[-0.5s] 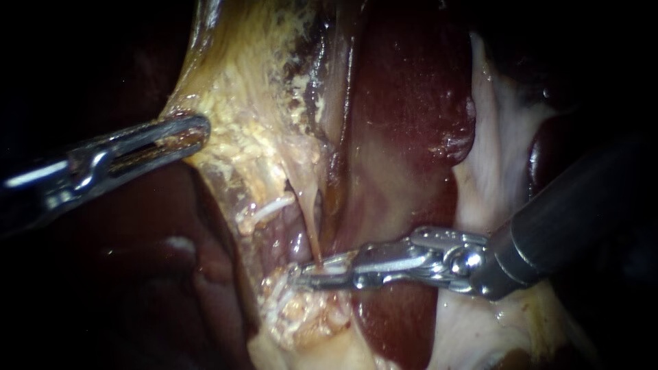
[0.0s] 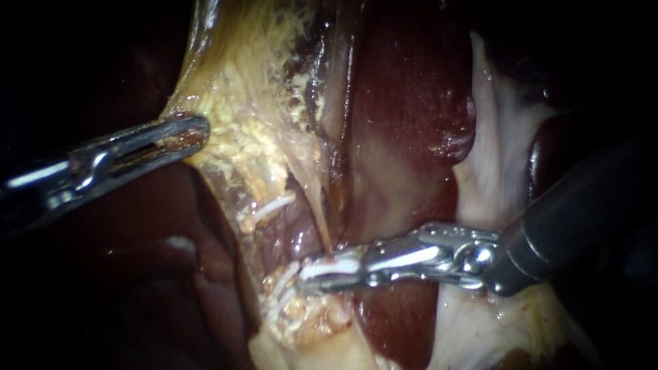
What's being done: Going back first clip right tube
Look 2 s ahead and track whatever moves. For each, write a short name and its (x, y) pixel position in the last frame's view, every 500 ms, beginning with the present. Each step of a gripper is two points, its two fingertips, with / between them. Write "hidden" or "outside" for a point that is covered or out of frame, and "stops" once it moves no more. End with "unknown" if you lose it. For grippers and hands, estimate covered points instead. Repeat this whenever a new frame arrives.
yellowish gallbladder tissue with ducts: (266, 128) (265, 128) (264, 128) (269, 130) (285, 133)
left gripper: (207, 126)/(203, 139) (206, 126)/(202, 139) (205, 126)/(201, 139) (216, 129)/(212, 141) (257, 129)/(254, 141)
right gripper: (302, 263)/(303, 287) (331, 239)/(332, 280) (359, 215)/(360, 274) (382, 179)/(384, 248) (388, 178)/(389, 247)

